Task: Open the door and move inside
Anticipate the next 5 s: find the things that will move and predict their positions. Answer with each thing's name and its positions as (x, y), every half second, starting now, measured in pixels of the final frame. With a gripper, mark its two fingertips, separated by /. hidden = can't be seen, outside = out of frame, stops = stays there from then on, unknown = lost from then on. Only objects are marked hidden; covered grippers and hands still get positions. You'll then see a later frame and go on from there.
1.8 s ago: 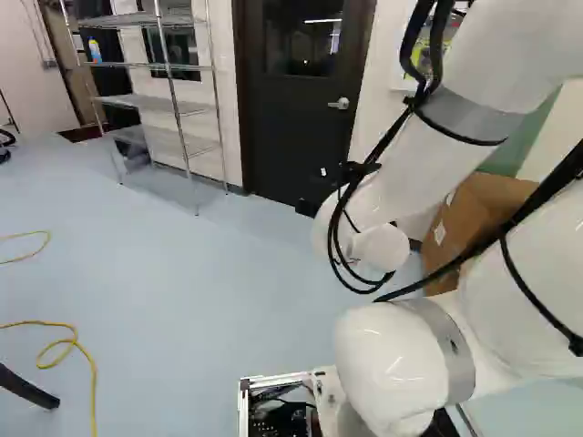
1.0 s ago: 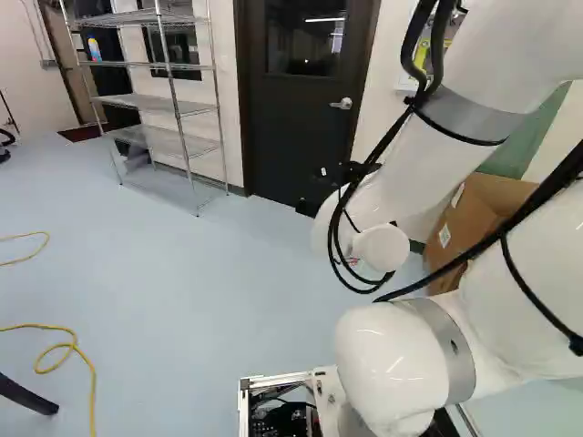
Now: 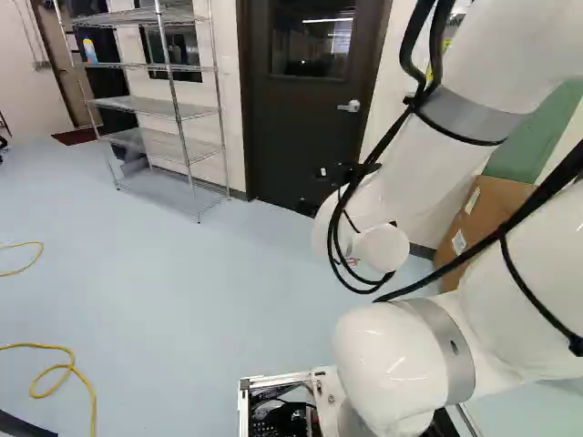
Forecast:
dark door with window and silver lever handle: (307, 98) (302, 100) (281, 103) (267, 106) (270, 109) (254, 113) (237, 118) (214, 125) (195, 133) (192, 139) (197, 143)

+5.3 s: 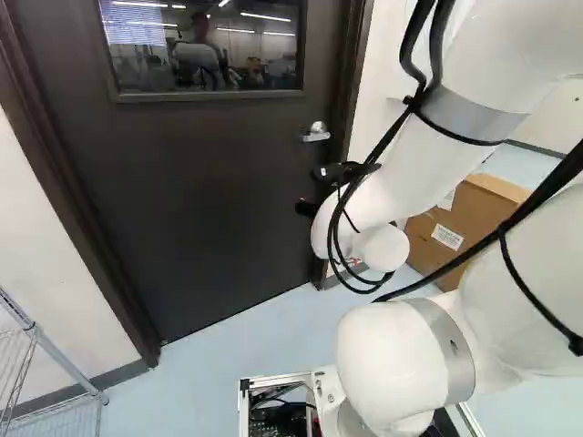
robot's right gripper: (302, 198)/(341, 196) (302, 197)/(341, 195) (303, 191)/(342, 190) (304, 179)/(343, 178) (305, 166)/(344, 166) (304, 154)/(343, 153) (302, 142)/(341, 139) (296, 131)/(334, 124) (292, 121)/(329, 114) (285, 120)/(321, 112) (281, 125)/(316, 118)

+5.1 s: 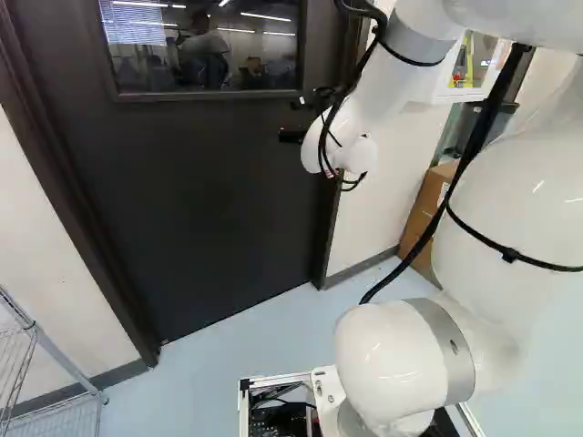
robot's right gripper: (281, 127)/(316, 120) (281, 137)/(314, 129) (281, 146)/(313, 139) (280, 150)/(313, 143) (281, 144)/(315, 137) (282, 135)/(316, 127) (279, 126)/(313, 118) (279, 133)/(312, 125) (278, 142)/(311, 134) (278, 151)/(310, 144) (279, 159)/(309, 152)

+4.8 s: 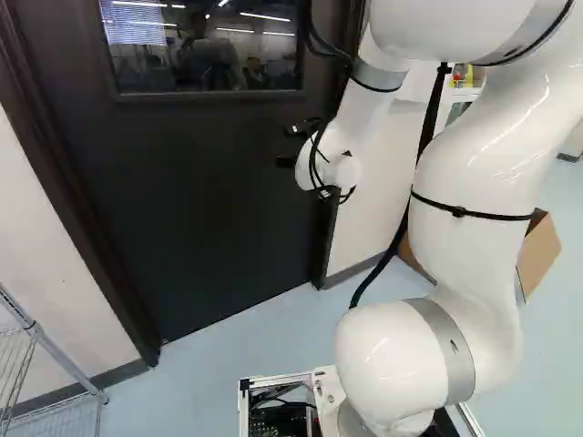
dark door with window and silver lever handle: (200, 146) (198, 145) (194, 144) (191, 142) (186, 141) stops
robot's right gripper: (278, 156)/(309, 149) (278, 163)/(308, 156) (274, 162)/(302, 155) (270, 158)/(297, 151) (264, 155)/(290, 148) (259, 154)/(284, 146) (256, 157)/(281, 148) (248, 162)/(274, 152) (238, 163)/(265, 153) (232, 163)/(258, 152) (227, 161)/(253, 150)

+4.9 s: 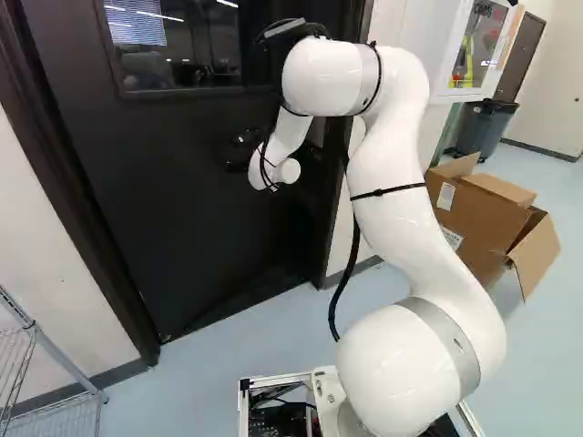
dark door with window and silver lever handle: (183, 139) (179, 137) (174, 136) stops
robot's right gripper: (227, 162)/(254, 151) (223, 160)/(249, 149) (220, 159)/(245, 148) (218, 160)/(244, 149) (216, 165)/(243, 153) (225, 167)/(253, 156) (240, 169)/(270, 161) (257, 172)/(288, 167) (273, 175)/(305, 172) (282, 180)/(316, 179) (283, 182)/(318, 181)

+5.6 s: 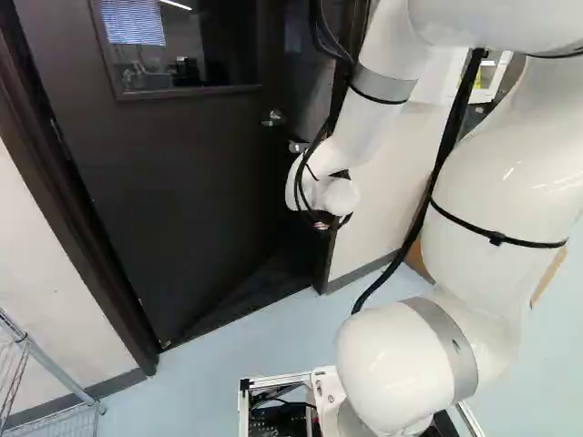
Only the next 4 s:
dark door with window and silver lever handle: (170, 137) (171, 140) (183, 143) (203, 147) (215, 151) (220, 152) (220, 152) (215, 150) (210, 148)

